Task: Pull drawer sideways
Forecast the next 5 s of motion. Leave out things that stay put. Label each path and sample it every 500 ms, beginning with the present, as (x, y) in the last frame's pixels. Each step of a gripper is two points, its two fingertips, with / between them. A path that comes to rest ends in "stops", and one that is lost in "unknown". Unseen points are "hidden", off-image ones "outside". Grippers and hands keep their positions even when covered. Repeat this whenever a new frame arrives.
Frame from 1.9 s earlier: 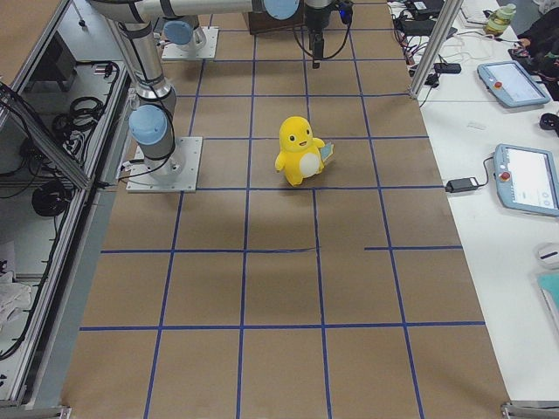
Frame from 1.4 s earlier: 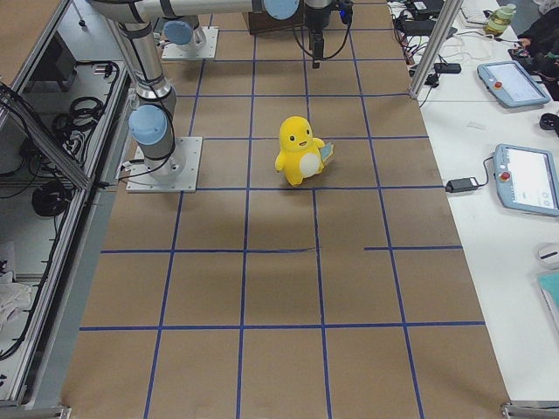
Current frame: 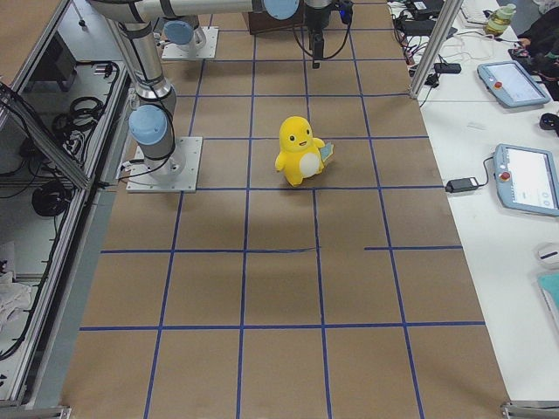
robot's left gripper: outside outside outside outside outside/(296, 4) outside/(293, 9) outside/(294, 9) outside/(293, 6) stops

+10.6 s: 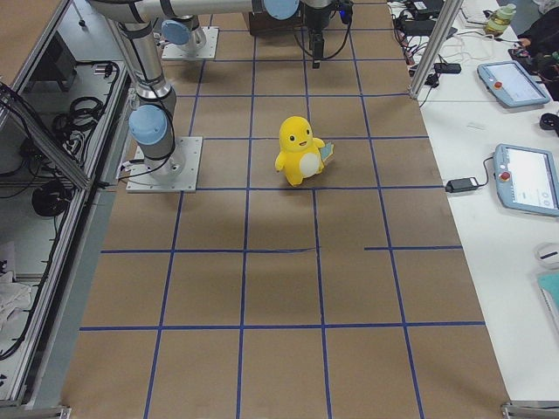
robot's left gripper: (292, 1)/(292, 5) (293, 3)/(293, 6) (294, 4)/(294, 7) (294, 6)/(294, 9) (295, 7)/(295, 10) (295, 8)/(296, 12) (297, 11)/(297, 15) (297, 12)/(298, 17) (297, 4)/(300, 20) outside/(306, 15) outside

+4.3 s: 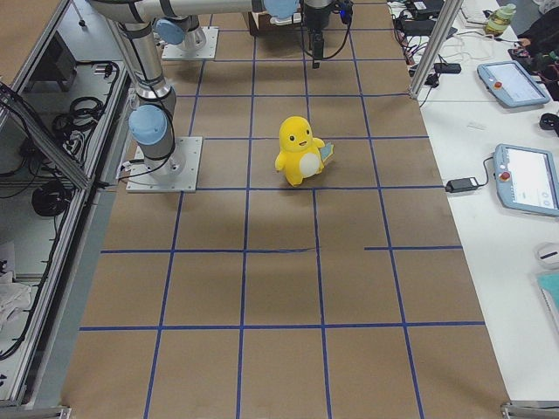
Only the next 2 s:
robot's left gripper: (299, 1)/(303, 20) outside/(309, 5) outside outside outside

